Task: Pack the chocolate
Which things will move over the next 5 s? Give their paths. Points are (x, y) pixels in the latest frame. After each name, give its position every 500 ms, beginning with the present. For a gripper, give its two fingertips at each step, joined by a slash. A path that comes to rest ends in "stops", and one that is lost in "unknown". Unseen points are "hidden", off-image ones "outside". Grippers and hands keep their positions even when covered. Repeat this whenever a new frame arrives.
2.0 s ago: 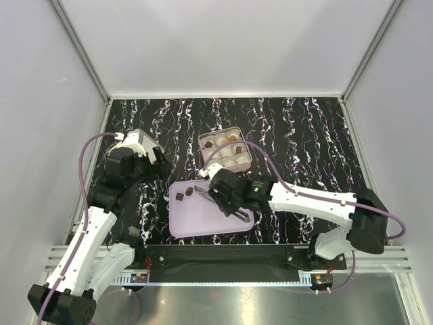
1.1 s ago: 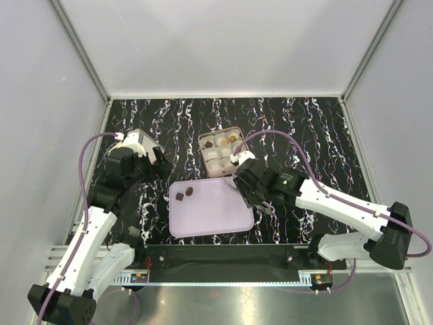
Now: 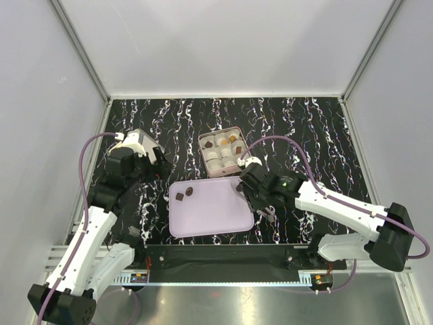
metal tongs: (254, 202) (249, 199) (247, 198) (247, 202) (247, 202) (247, 196) (246, 190) (249, 197) stops
round dark chocolate: (239, 188) (234, 188) (231, 188) (230, 188) (231, 188) (233, 186) (234, 183) (234, 183) (233, 183) (234, 183) hidden
robot's right gripper: (250, 205)/(258, 201) (242, 204)/(250, 200) (244, 201)/(252, 197) (245, 207)/(253, 203) (245, 206)/(251, 203) (243, 197)/(248, 195) (244, 195)/(253, 191) (247, 202)/(255, 197) (246, 202)/(253, 198) stops

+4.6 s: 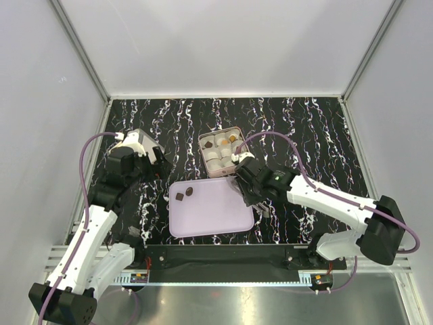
metal tongs: (248, 197) (250, 195) (254, 198) (256, 202) (257, 205) (257, 206) (256, 205) (255, 201) (256, 201) (257, 208) (256, 215)
round dark chocolate: (235, 183) hidden (242, 191) (242, 191) (242, 191) (243, 190) (242, 192) (239, 202) stops
robot's right gripper: (246, 200)/(251, 197) (246, 199)/(254, 195) (251, 201)/(260, 197) (253, 206)/(261, 203) (254, 209)/(262, 206) (255, 208)/(261, 206) (254, 207)/(260, 205) (252, 204)/(258, 202) (252, 205)/(261, 202) (254, 212)/(263, 208) (252, 220)/(261, 216)

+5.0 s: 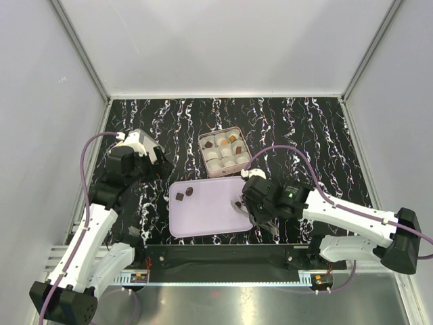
metal tongs: (256, 216) (255, 218) (256, 216) (253, 213) (252, 210) (255, 208) (260, 213) (260, 217) (258, 218) (256, 213) (249, 198)
round dark chocolate: (238, 204) (239, 204) (241, 202) hidden hidden (244, 204) (244, 204) (244, 204) (244, 204) (241, 199) (233, 184)
robot's right gripper: (252, 220)/(260, 216) (252, 222)/(259, 218) (253, 219)/(259, 216) (249, 215)/(255, 212) (248, 215)/(256, 211) (252, 211)/(261, 207) (257, 217)/(267, 213) (257, 221)/(267, 217) (255, 221)/(264, 218) (257, 221)/(263, 218) (247, 199)/(253, 196)

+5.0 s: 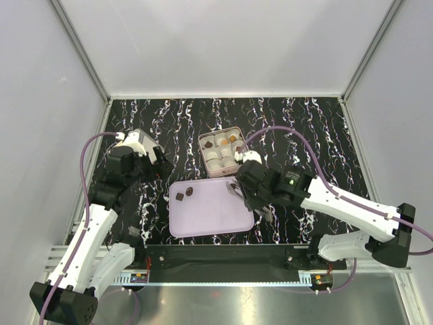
metal tongs: (249, 200) (242, 165) (239, 156) (236, 155) (222, 166) (208, 192) (203, 200) (203, 202) (204, 203) (212, 194) (223, 176)
round dark chocolate: (233, 186) (230, 153) (227, 146) hidden hidden (228, 152) (228, 152) (228, 152) (228, 152) (228, 152) hidden
oval dark chocolate: (189, 192) (189, 192) (189, 192) (189, 192) (189, 192) (189, 192) (188, 190) (186, 188) (187, 188) (192, 176) (206, 159)
robot's right gripper: (247, 203)/(253, 200) (241, 167)/(247, 165) (238, 159)/(243, 157) (233, 157)/(243, 154) (211, 176)/(219, 171) (203, 199)/(212, 193) (201, 204)/(210, 199) (200, 206)/(208, 202) (202, 206)/(209, 203) (210, 196)/(216, 193) (230, 168)/(236, 166)

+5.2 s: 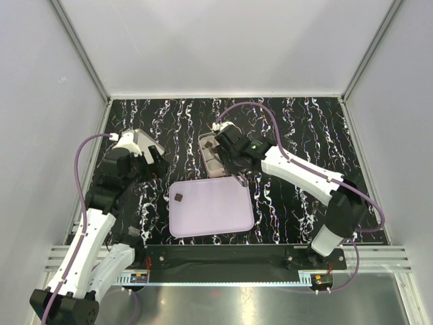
metal tongs: (228, 167) (227, 164) (223, 167) (214, 181) (206, 195) (202, 204) (205, 202) (220, 183) (233, 169) (231, 170) (257, 146)
square dark chocolate: (178, 197) (178, 197) (178, 197) (178, 197) (178, 196) (179, 196) (183, 192) (202, 171) (219, 157) (217, 163) (216, 165)
robot's left gripper: (146, 167)/(168, 163) (147, 167)/(168, 163) (147, 167)/(168, 163) (146, 167)/(168, 163) (134, 168)/(157, 160) (133, 169)/(156, 160) (133, 169)/(155, 160) (134, 168)/(156, 160) stops
robot's right gripper: (227, 169)/(233, 166) (224, 165)/(229, 162) (223, 165)/(231, 162) (221, 166)/(230, 162) (202, 204)/(210, 196) (199, 208)/(205, 200) (202, 208)/(206, 202) (217, 185)/(222, 180) (232, 171)/(237, 168) (228, 173)/(236, 169) (234, 154)/(242, 151)

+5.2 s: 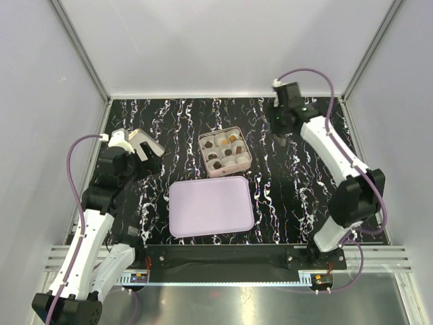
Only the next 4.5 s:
metal tongs: (279, 125) (286, 149) (292, 166) stops
robot's left gripper: (139, 166)/(161, 159) (145, 167)/(166, 161) (144, 167)/(166, 161) (145, 167)/(166, 161) (142, 161)/(165, 155) (136, 135)/(160, 130) (148, 134)/(166, 131) (151, 147)/(165, 144) (155, 146)/(160, 145) (163, 146)/(163, 146)
robot's right gripper: (269, 131)/(277, 131) (286, 153)/(298, 155) (287, 168)/(301, 169) (296, 163)/(317, 163) (257, 164)/(278, 165) (256, 174)/(274, 176) stops

